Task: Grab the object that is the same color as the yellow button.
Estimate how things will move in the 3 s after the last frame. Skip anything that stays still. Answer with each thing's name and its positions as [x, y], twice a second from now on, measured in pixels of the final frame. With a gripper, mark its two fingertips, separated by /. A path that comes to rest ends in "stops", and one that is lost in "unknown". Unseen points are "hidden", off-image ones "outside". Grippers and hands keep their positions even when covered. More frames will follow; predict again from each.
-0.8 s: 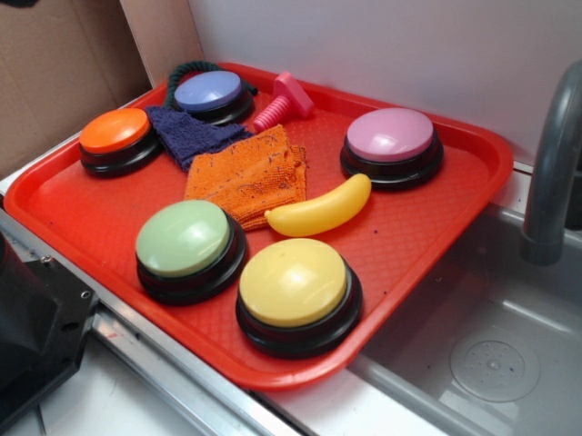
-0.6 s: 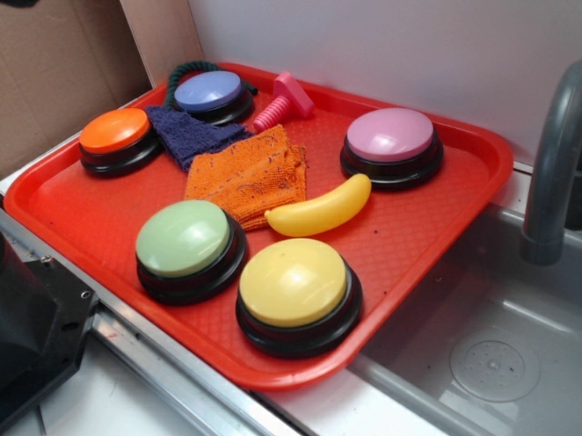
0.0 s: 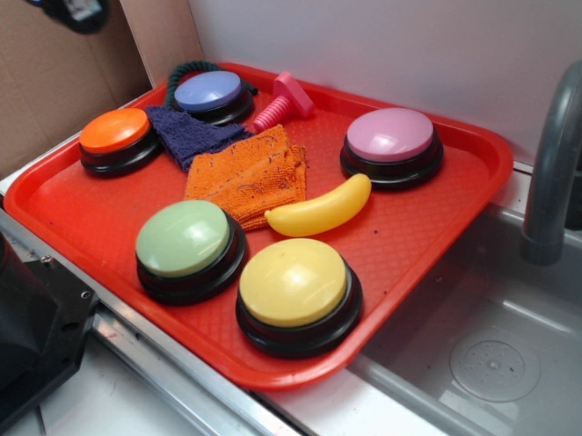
yellow toy banana: [322, 211] [322, 211] [322, 211] [322, 211] [319, 211] [281, 172] [185, 93]
robot's right gripper: [51, 11]/[90, 30] [205, 66]/[246, 92] [286, 135]/[331, 165] [314, 192]/[356, 227] [323, 209]/[353, 235] [300, 176]/[325, 199] [194, 79]/[218, 94]

